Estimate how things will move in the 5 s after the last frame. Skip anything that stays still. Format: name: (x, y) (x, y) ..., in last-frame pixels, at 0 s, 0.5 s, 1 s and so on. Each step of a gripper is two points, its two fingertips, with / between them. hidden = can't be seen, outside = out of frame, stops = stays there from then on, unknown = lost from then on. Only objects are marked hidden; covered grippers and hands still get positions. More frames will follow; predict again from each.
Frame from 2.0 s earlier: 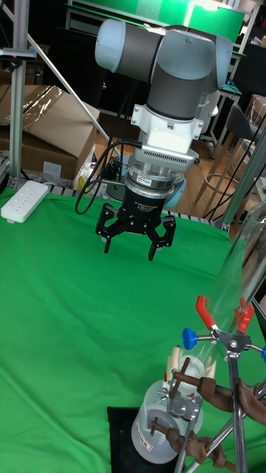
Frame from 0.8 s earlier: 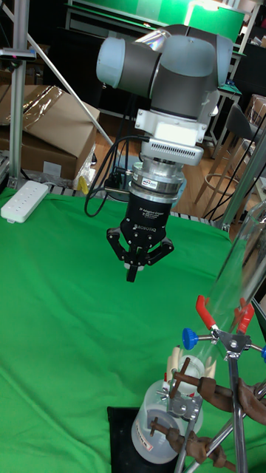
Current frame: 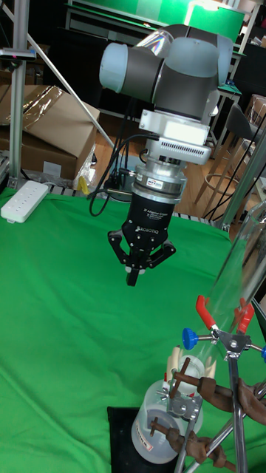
black two-finger gripper: (129, 284)/(132, 284) (140, 289)/(144, 289) (150, 294)/(153, 294) (150, 297)/(153, 296) (154, 304)/(157, 304) (165, 314)/(169, 313) (167, 321)/(170, 320) (163, 322)/(166, 322) (163, 324)/(166, 324) (161, 324)/(165, 324) (151, 315)/(154, 315)

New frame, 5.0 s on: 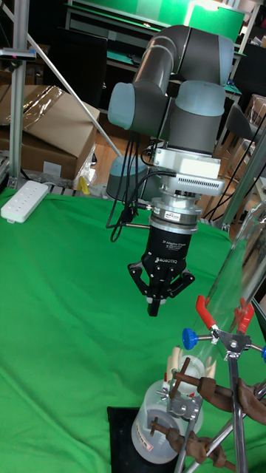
black two-finger gripper: (151, 315)/(154, 315) (152, 313)/(155, 313) (157, 317)/(160, 317) (167, 335)/(171, 336) (171, 352)/(175, 352) (167, 359)/(171, 358) (162, 366)/(166, 365) (162, 364)/(167, 364) (164, 360)/(168, 360) (166, 365)/(170, 364) (169, 370)/(172, 369)

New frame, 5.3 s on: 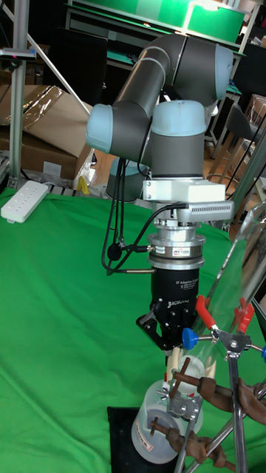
black two-finger gripper: (170, 372)/(174, 372) (167, 372)/(171, 371) (165, 373)/(169, 372) (167, 376)/(171, 375) (166, 376)/(170, 375) (167, 379)/(170, 378) (167, 380)/(171, 379) (167, 380)/(171, 379) (166, 377)/(169, 376) (163, 374)/(166, 373) (161, 375)/(165, 375)

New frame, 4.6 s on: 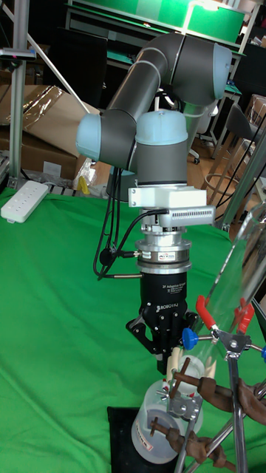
red stopcock handle: (165, 384) (165, 384) (165, 384) (166, 385) (166, 385) (166, 385) (166, 385) (166, 386) (169, 388) (171, 389) (171, 389)
glass column: (228, 299) (228, 299) (228, 299) (228, 299) (228, 299) (228, 299) (228, 300) (229, 300) (232, 302) (234, 304) (234, 304)
black two-finger gripper: (162, 373)/(166, 372) (161, 376)/(165, 375) (160, 379)/(164, 379) (160, 381)/(164, 380) (160, 382)/(164, 381) (160, 383)/(165, 382) (160, 385)/(164, 384) (160, 387)/(164, 387) (163, 389)/(167, 388) stops

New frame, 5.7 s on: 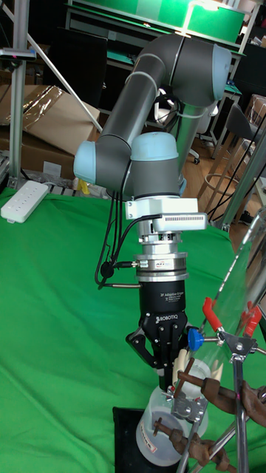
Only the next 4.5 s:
black two-finger gripper: (165, 389)/(169, 388) (161, 386)/(166, 385) (161, 389)/(166, 388) (162, 392)/(166, 392) (160, 389)/(164, 388) (158, 385)/(162, 385) (155, 382)/(160, 381) (148, 365)/(152, 365) (138, 348)/(142, 347) (128, 330)/(131, 330)

